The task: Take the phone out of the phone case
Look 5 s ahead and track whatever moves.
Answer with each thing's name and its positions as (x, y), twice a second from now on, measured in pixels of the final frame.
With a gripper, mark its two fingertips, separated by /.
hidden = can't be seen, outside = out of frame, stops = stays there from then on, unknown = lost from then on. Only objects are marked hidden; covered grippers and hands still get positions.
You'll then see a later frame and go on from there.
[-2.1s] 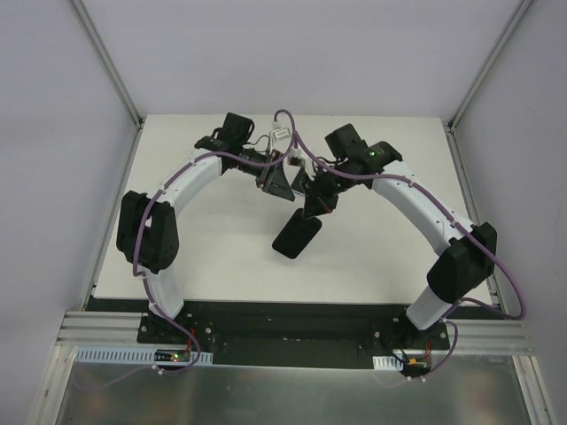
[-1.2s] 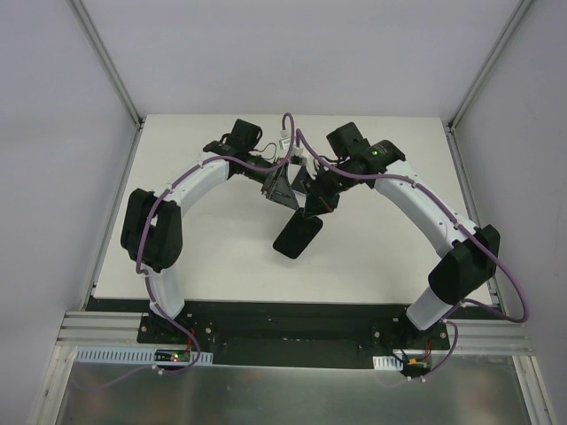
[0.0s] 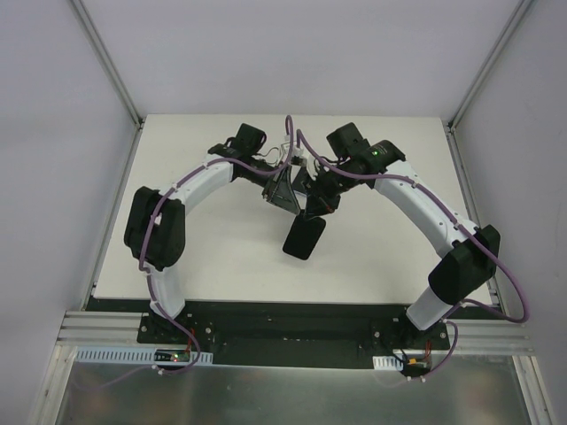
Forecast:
black phone in black case: (304, 236) (308, 237) (310, 237) (303, 238) (297, 239) (297, 239) (297, 238) (309, 243) (328, 248) (333, 248) (333, 248)
left gripper: (299, 214)/(301, 212) (301, 214)/(303, 212) (302, 213)/(304, 210) (299, 203)/(303, 200) (294, 200)/(297, 196) (291, 210)/(293, 206) (292, 218)/(295, 214) (296, 222)/(299, 219) (299, 227)/(302, 223) (307, 233)/(312, 213) (313, 247)/(323, 214)
right gripper: (305, 219)/(309, 217) (306, 220)/(311, 218) (306, 221)/(311, 220) (300, 226)/(305, 224) (296, 231)/(300, 228) (295, 229)/(300, 226) (296, 225)/(300, 222) (296, 222)/(301, 220) (299, 220)/(303, 218) (318, 219)/(330, 217) (335, 219)/(352, 219)

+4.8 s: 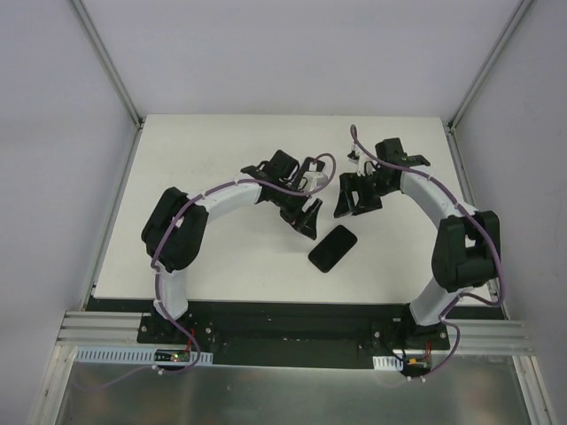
left gripper: (315, 239)/(322, 203) (312, 261)/(327, 233) (314, 267)/(332, 245) (314, 267)/(332, 246) (314, 267)/(332, 247) (315, 270)/(335, 253) (317, 274)/(340, 262) stops
right gripper: (335, 217)/(353, 215) (335, 221)/(351, 226) (338, 220)/(353, 227) (338, 221)/(352, 228) (338, 222)/(351, 229) (339, 223)/(349, 229) stops

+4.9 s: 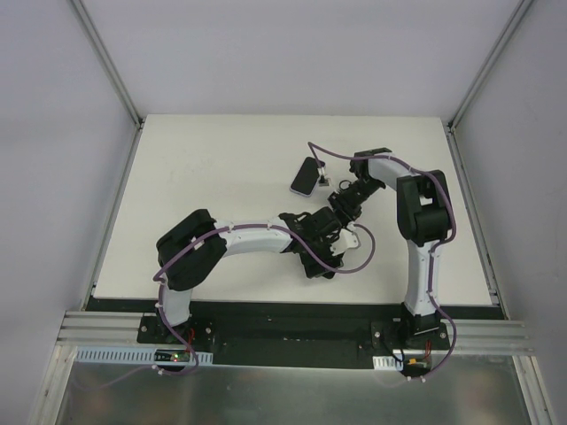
black phone in black case: (334, 251) (334, 251) (333, 251) (332, 250) (331, 247) (329, 243) (328, 240) (328, 241) (326, 242) (321, 245) (321, 246)
left gripper: (318, 276)/(342, 265) (318, 276)/(342, 265) (318, 276)/(342, 265) (317, 276)/(341, 264) (315, 273)/(339, 262) (313, 269)/(337, 258) (312, 267)/(336, 254) (312, 266)/(335, 254) (304, 260)/(329, 247) (287, 245)/(312, 229) (284, 240)/(309, 222)
right gripper: (340, 226)/(346, 229) (339, 226)/(345, 229) (337, 227)/(343, 229) (336, 226)/(341, 229) (334, 223)/(339, 225) (333, 217)/(338, 220) (333, 214)/(338, 217) (334, 215)/(339, 218) (336, 219)/(341, 222) (336, 227)/(340, 228) (335, 231)/(342, 233)

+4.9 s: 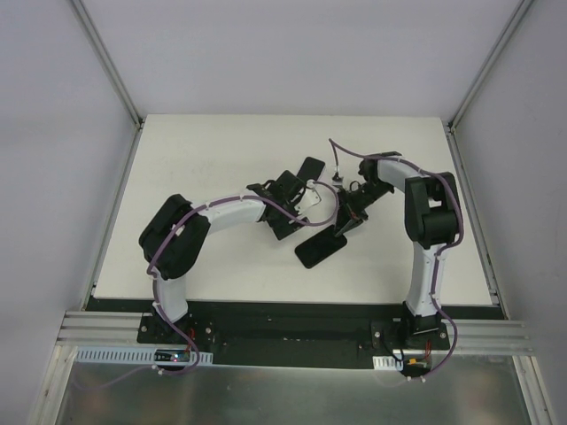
black phone in black case: (321, 246) (321, 246) (321, 246) (321, 246) (321, 246) (321, 246) (321, 246) (315, 246) (309, 246) (306, 242) (312, 225)
left gripper: (282, 239)/(307, 222) (294, 246)/(318, 223) (311, 262)/(338, 242) (315, 263)/(343, 244) (315, 263)/(344, 244) (324, 260)/(351, 243) (324, 261)/(351, 243) (316, 261)/(343, 245) (307, 261)/(334, 248) (303, 257)/(328, 245) (310, 240)/(331, 227)
right gripper: (334, 235)/(338, 236) (340, 218)/(360, 221) (353, 213)/(374, 220) (361, 216)/(381, 227) (361, 216)/(381, 227) (362, 216)/(382, 227) (364, 217)/(384, 228) (361, 211)/(380, 221) (358, 205)/(377, 215) (356, 197)/(374, 208) (355, 186)/(370, 199)

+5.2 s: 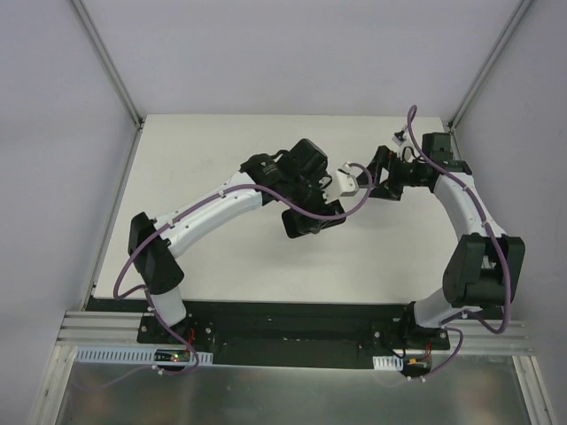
black phone in black case: (314, 219) (311, 203) (313, 185) (315, 177) (315, 174) (316, 174) (319, 178) (322, 181) (319, 184) (320, 182) (318, 189)
left gripper: (312, 234)/(331, 220) (310, 217)/(330, 200) (313, 195)/(334, 177) (314, 188)/(335, 168) (315, 186)/(336, 165) (313, 187)/(334, 162) (306, 188)/(328, 157) (299, 190)/(321, 152) (311, 206)/(313, 170) (314, 213)/(312, 176) (312, 217)/(311, 190)
right gripper: (355, 182)/(369, 197) (340, 182)/(349, 191) (336, 171)/(343, 179) (332, 166)/(338, 177) (326, 167)/(330, 177) (323, 170)/(326, 178) (322, 175)/(325, 180) (322, 179)/(323, 182) (316, 182)/(318, 185) stops

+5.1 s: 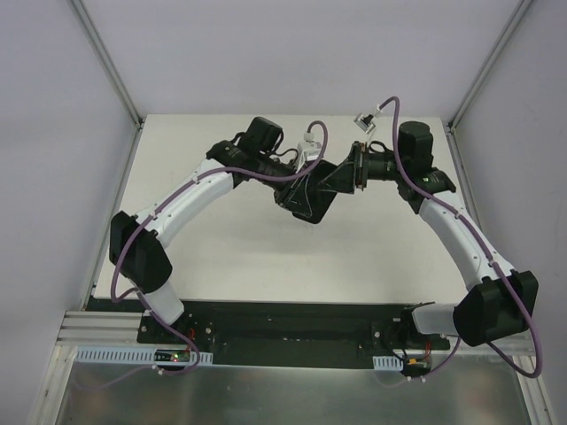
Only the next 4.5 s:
black phone in black case: (317, 191) (309, 195) (308, 200) (303, 205) (298, 209) (298, 211) (298, 213) (296, 218) (295, 223) (296, 225)
left gripper: (311, 218)/(311, 194) (300, 219)/(303, 203) (296, 221)/(300, 206) (289, 225)/(295, 210) (283, 228)/(290, 215) (282, 229)/(289, 216) (282, 229)/(289, 216) (282, 232)/(288, 220) (283, 234)/(286, 224) (285, 235)/(289, 226)
right gripper: (317, 185)/(319, 189) (318, 179)/(320, 184) (316, 173)/(319, 179) (316, 176)/(320, 182) (317, 178)/(321, 185) (320, 183)/(323, 190) (323, 190)/(327, 195) (323, 196)/(326, 201) (322, 202)/(325, 206) (320, 204)/(324, 208)

